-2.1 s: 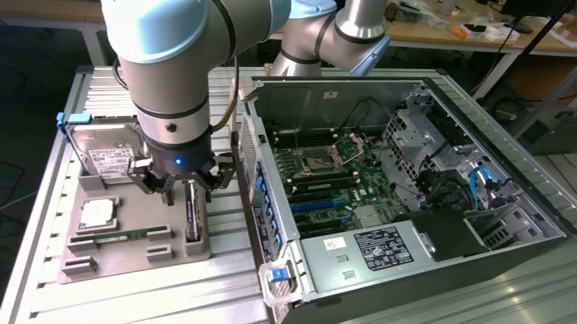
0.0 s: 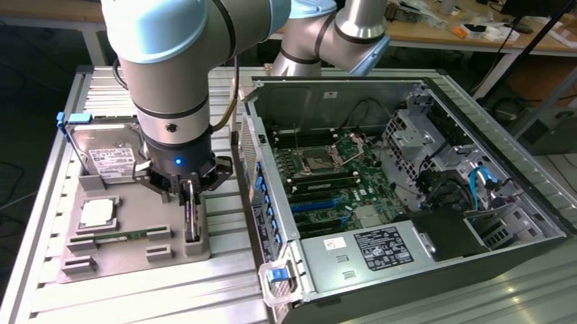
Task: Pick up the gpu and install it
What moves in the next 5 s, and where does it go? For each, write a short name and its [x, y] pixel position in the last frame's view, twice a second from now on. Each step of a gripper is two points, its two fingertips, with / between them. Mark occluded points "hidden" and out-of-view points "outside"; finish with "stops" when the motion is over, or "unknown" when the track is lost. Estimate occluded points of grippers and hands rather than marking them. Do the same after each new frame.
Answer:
graphics card: [191, 203] [191, 203] [190, 203] [189, 198] [189, 193] [188, 188] [187, 185] [187, 183] stops
gripper: [197, 201]/[186, 202] [197, 201]/[186, 202] [197, 200]/[186, 201] [197, 194]/[185, 195] [196, 189]/[185, 190] [195, 183]/[184, 184] [195, 177]/[183, 178] stops

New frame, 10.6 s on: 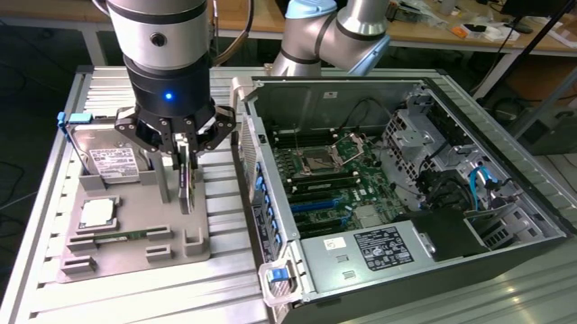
graphics card: [186, 171] [185, 170] [185, 169] [185, 168] [185, 167] [184, 165] [184, 164] stops

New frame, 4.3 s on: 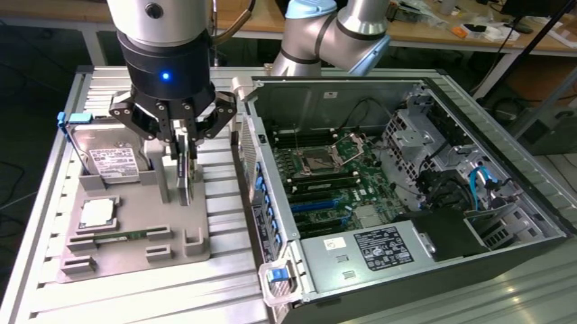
graphics card: [184, 161] [184, 160] [183, 159] [183, 157] [183, 155] [183, 153] [182, 151] [182, 150] stops
gripper: [192, 155]/[179, 156] [192, 154]/[179, 155] [192, 151]/[178, 151] [192, 150]/[178, 151] [192, 150]/[178, 151] [191, 145]/[178, 146] [191, 143]/[177, 144] [191, 143]/[177, 144] [191, 142]/[177, 143] stops

